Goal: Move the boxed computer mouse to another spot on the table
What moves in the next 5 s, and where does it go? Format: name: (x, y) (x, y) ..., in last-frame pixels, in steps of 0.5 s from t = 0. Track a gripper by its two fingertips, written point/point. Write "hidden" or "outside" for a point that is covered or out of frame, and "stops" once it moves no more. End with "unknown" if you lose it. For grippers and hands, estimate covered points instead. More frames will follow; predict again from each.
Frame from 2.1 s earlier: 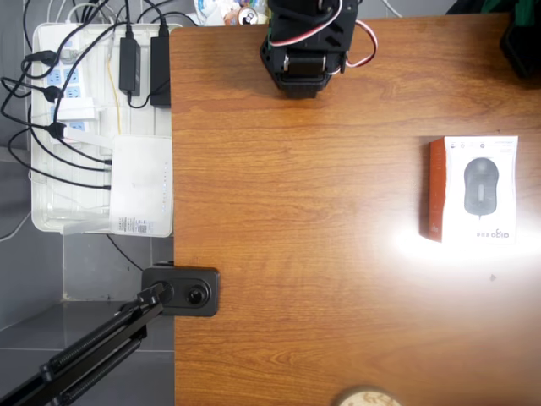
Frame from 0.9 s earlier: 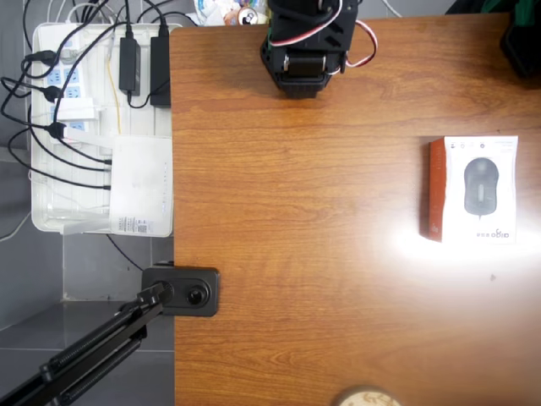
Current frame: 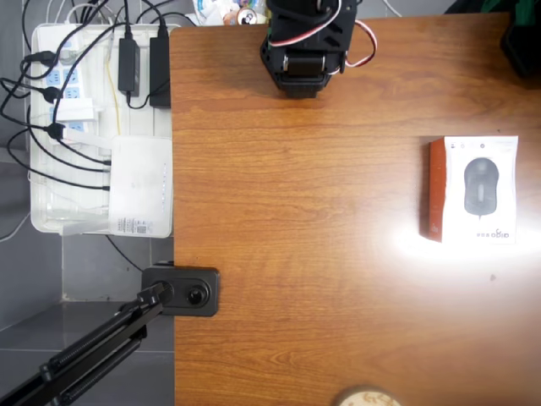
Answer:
white boxed computer mouse: (474, 189) (474, 189) (474, 189) (474, 189) (474, 189) (475, 190) (476, 190) (477, 190) (420, 193) (349, 196) (278, 199)
black robot gripper: outside outside outside outside outside outside outside (423, 181)/(504, 193) (377, 177)/(445, 203) (319, 173)/(371, 215) (261, 168)/(298, 227)

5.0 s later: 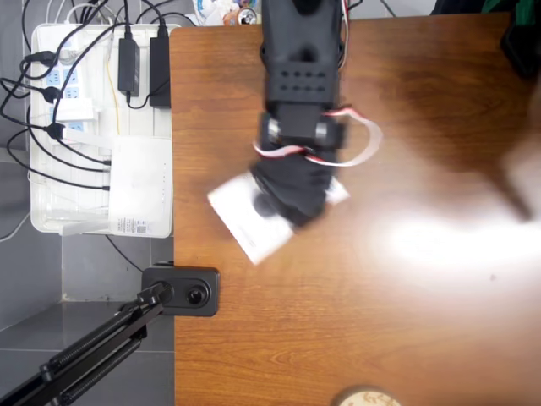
white boxed computer mouse: (278, 199) (271, 184) (264, 173) stops
black robot gripper: (261, 168)/(298, 227) (263, 159)/(286, 213) (260, 206)/(268, 225) (253, 286)/(260, 303) outside outside outside outside outside outside outside

